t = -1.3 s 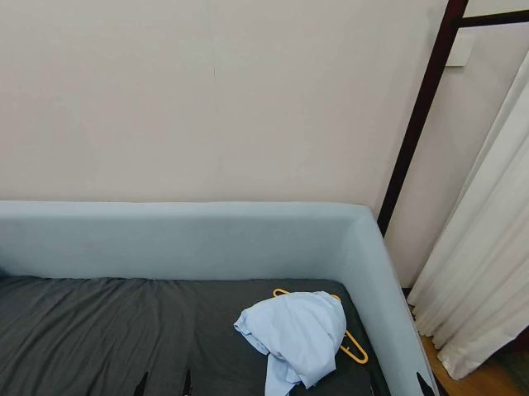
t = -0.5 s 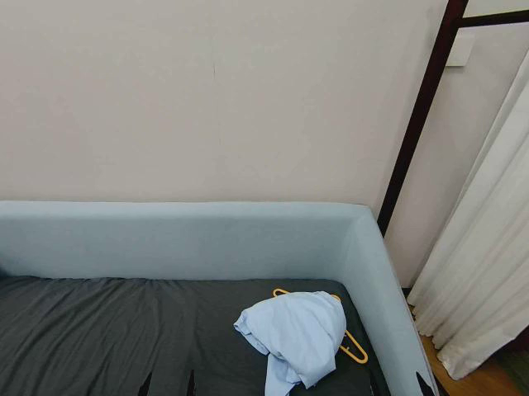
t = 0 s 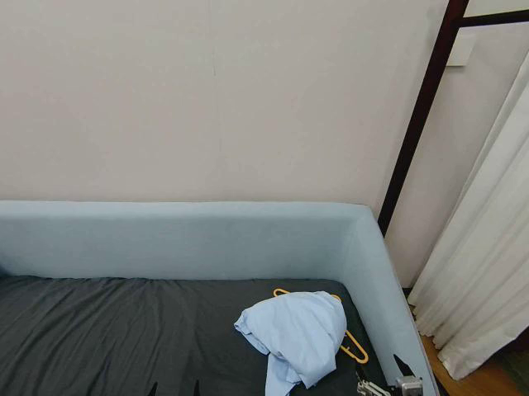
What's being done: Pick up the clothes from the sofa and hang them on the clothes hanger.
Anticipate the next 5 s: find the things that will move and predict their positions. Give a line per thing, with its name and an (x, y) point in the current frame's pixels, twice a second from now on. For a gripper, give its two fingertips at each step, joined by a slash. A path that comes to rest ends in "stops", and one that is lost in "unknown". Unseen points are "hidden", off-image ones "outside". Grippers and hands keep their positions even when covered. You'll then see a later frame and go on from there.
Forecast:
light blue shirt: (293, 334) (293, 334) (293, 334) (293, 334) (293, 334) (293, 334) (291, 332) (288, 328) (299, 252) (266, 206) (256, 272)
robot's left gripper: (157, 386)/(195, 383) (162, 391)/(200, 389) outside outside outside/(192, 392) (152, 394)/(191, 389) (153, 394)/(191, 390) (155, 394)/(193, 390) (157, 394)/(195, 388) (152, 392)/(191, 385) (148, 393)/(186, 385)
robot's right gripper: (394, 358)/(358, 360) (359, 327)/(330, 336) (324, 314)/(299, 323) (320, 311)/(297, 322) (317, 317)/(304, 323) (312, 322)/(311, 323) (309, 318)/(309, 318) (305, 264)/(305, 264) (303, 171)/(303, 171) (257, 115)/(257, 115) (218, 170)/(218, 170)

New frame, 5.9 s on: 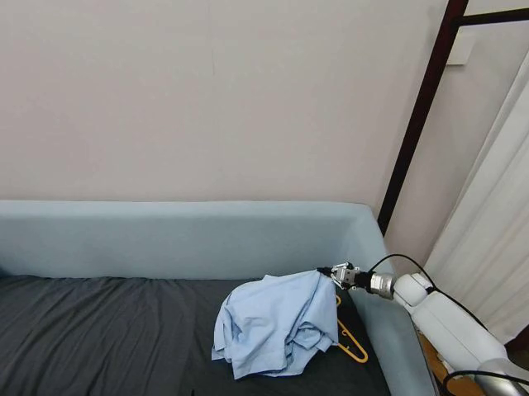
robot's left gripper: outside/(190, 393) outside/(190, 393) outside/(188, 394) outside (145, 394)/(181, 389) outside outside outside outside outside outside
robot's right gripper: (319, 271)/(319, 271) (333, 254)/(330, 262) (337, 254)/(321, 274) (315, 292)/(292, 312) (307, 306)/(283, 324) (264, 326)/(240, 341) (240, 338)/(218, 349) (233, 339)/(210, 349) (230, 341)/(207, 350) (227, 344)/(211, 349) (222, 345)/(219, 346)

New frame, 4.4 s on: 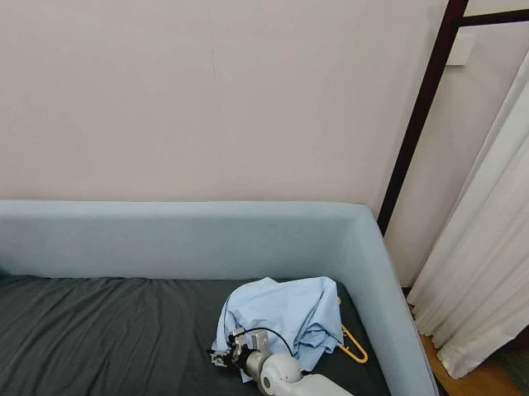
light blue shirt: (279, 324) (279, 325) (279, 325) (283, 327) (285, 329) (288, 324) (288, 323) (288, 323) (288, 323) (287, 321) (281, 303)
robot's left gripper: outside outside outside (133, 393)/(169, 389) (155, 360)/(188, 360) (201, 317)/(227, 326) (225, 300)/(247, 306) (243, 311)/(263, 318) (251, 317)/(259, 320) (254, 314)/(254, 314) (220, 251)/(220, 251)
robot's right gripper: (229, 343)/(210, 350) (224, 345)/(217, 347) (224, 340)/(224, 340) (260, 309)/(260, 309) (297, 287)/(297, 287) (305, 276)/(305, 276) (307, 273)/(306, 273) (304, 273)/(304, 274) (302, 276)/(302, 276) (305, 275)/(304, 275) (318, 250)/(318, 250)

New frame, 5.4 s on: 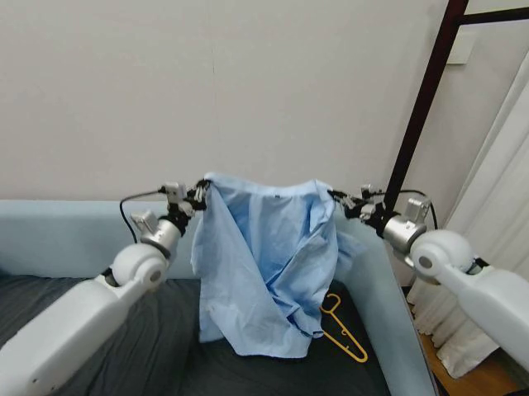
light blue shirt: (266, 259) (264, 272) (261, 285) (257, 306) (253, 333) (258, 339) (263, 345) (261, 346) (256, 347) stops
robot's left gripper: (208, 174)/(208, 174) (174, 124)/(174, 124) (181, 147)/(181, 147) (180, 209)/(181, 209) (209, 267)/(209, 267) (216, 290)/(216, 290) (208, 294)/(208, 294) (197, 292)/(197, 292) (187, 297)/(187, 297) (176, 297)/(176, 297) (179, 301)/(179, 301)
robot's right gripper: (331, 189)/(331, 189) (335, 134)/(335, 134) (339, 159)/(339, 159) (310, 214)/(310, 214) (287, 276)/(287, 276) (290, 298)/(290, 298) (300, 302)/(294, 304) (330, 291)/(309, 295) (350, 289)/(327, 291) (354, 300)/(332, 303) (354, 313)/(333, 320)

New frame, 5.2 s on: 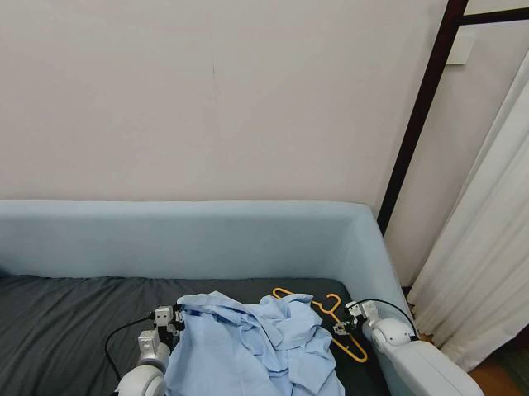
light blue shirt: (253, 348) (253, 348) (254, 348) (254, 348) (254, 347) (254, 347) (253, 345) (254, 343) (257, 344) (260, 343) (261, 340)
yellow clothes hanger: (322, 323) (325, 321) (328, 319) (325, 299) (322, 279) (313, 281) (299, 299) (289, 304) (279, 303) (271, 301) (268, 294)
robot's left gripper: (179, 302)/(179, 302) (179, 302)/(179, 302) (182, 302)/(182, 302) (184, 303)/(184, 303) (188, 301)/(188, 301) (194, 299)/(194, 299) (196, 284)/(197, 284) (209, 276)/(209, 276) (221, 281)/(221, 281) (234, 283)/(234, 283) (249, 277)/(249, 277)
robot's right gripper: (355, 316)/(334, 323) (346, 321)/(336, 325) (345, 324)/(344, 324) (345, 312)/(344, 312) (345, 270)/(344, 271) (342, 280)/(340, 281) (337, 300)/(336, 301) (324, 313)/(323, 315) (308, 318)/(307, 319) (304, 305)/(303, 307) (298, 295)/(297, 296)

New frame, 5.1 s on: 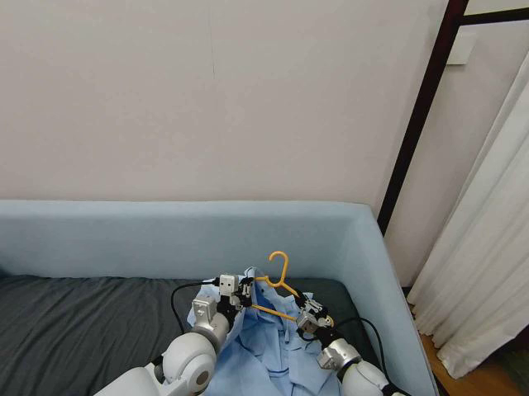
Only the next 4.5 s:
light blue shirt: (261, 339) (259, 334) (257, 331) (255, 327) (254, 326) (252, 328) (249, 329) stops
yellow clothes hanger: (267, 293) (268, 282) (266, 275) (265, 267) (265, 262) (260, 263) (252, 264) (249, 266) (246, 268) (245, 270)
robot's left gripper: (251, 276)/(251, 276) (264, 273)/(265, 273) (266, 276)/(266, 276) (261, 284)/(267, 287) (219, 280)/(242, 291) (197, 248)/(223, 268) (184, 241)/(204, 264) (203, 245)/(216, 269) (220, 247)/(228, 273) (225, 265)/(229, 286)
robot's right gripper: (297, 291)/(296, 292) (295, 277)/(294, 279) (287, 273)/(286, 274) (293, 261)/(292, 262) (293, 255)/(291, 256) (288, 257)/(288, 258) (278, 254)/(278, 256) (272, 258)/(271, 259) stops

